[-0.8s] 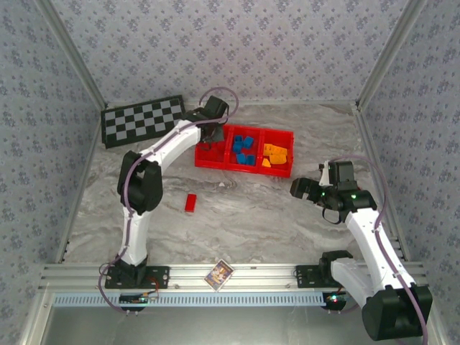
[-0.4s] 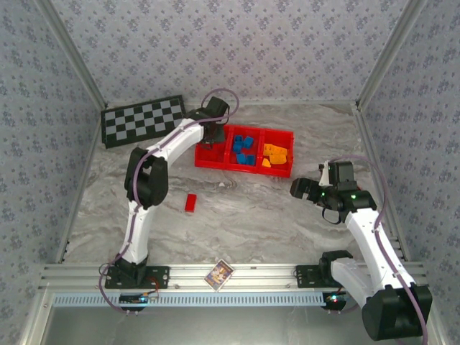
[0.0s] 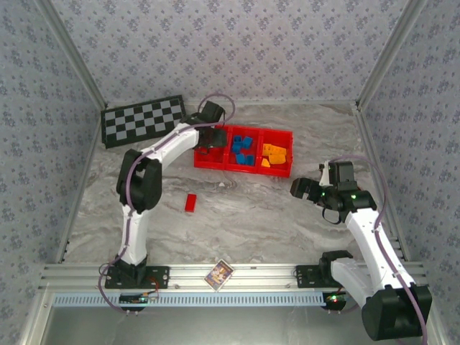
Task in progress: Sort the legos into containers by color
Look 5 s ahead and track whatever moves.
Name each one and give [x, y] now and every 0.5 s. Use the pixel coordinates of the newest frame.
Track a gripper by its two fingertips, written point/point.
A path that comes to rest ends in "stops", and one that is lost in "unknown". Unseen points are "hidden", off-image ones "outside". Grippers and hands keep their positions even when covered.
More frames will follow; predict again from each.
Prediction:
red rectangular lego brick: [190, 203] [190, 203] [190, 203] [190, 203] hidden hidden [208, 143] [211, 144] stops
robot's left gripper: [201, 143]/[219, 141] [180, 165]/[206, 164] [174, 204]/[195, 203] [182, 207]/[197, 207] [188, 205]/[193, 205] [193, 174]/[199, 173] [208, 145]/[213, 145] [208, 144]/[216, 143] [199, 140]/[217, 140] [177, 145]/[201, 145] [152, 165]/[180, 168]
robot's right gripper: [295, 188]/[318, 196] [295, 188]/[318, 196] [295, 188]/[318, 196] [295, 188]/[318, 196] [295, 188]/[318, 196] [295, 188]/[318, 196] [295, 188]/[318, 196] [295, 188]/[318, 196] [296, 188]/[319, 196] [299, 182]/[323, 191] [308, 171]/[335, 174]

